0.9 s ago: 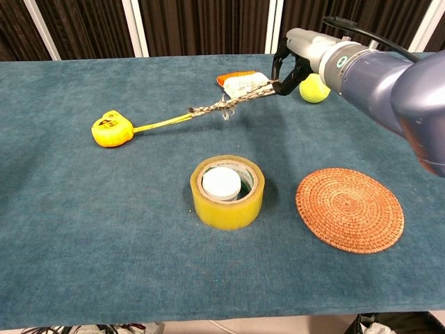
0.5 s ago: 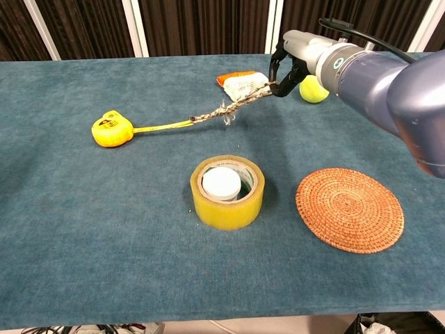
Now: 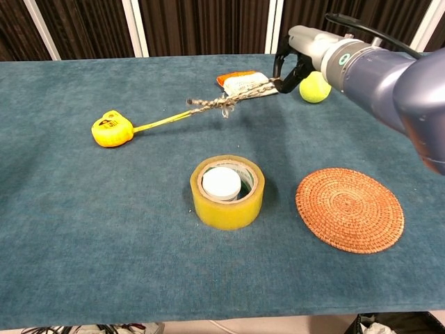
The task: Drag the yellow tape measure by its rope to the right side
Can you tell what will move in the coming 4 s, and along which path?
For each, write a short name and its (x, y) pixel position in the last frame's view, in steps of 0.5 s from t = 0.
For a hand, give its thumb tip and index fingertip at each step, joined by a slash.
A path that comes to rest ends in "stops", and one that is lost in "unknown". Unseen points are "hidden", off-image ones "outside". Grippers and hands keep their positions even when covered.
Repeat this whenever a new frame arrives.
yellow tape measure: (113, 129) (122, 133) (163, 141) (223, 145) (293, 145) (342, 143) (356, 142) stops
knotted beige rope: (231, 99) (242, 101) (286, 100) (344, 87) (400, 77) (433, 74) (435, 85) (423, 113) (400, 136)
right robot hand: (277, 85)/(276, 77) (291, 89)/(290, 81) (334, 83)/(333, 75) (391, 65)/(390, 57) outside outside outside (422, 77)/(420, 30) outside

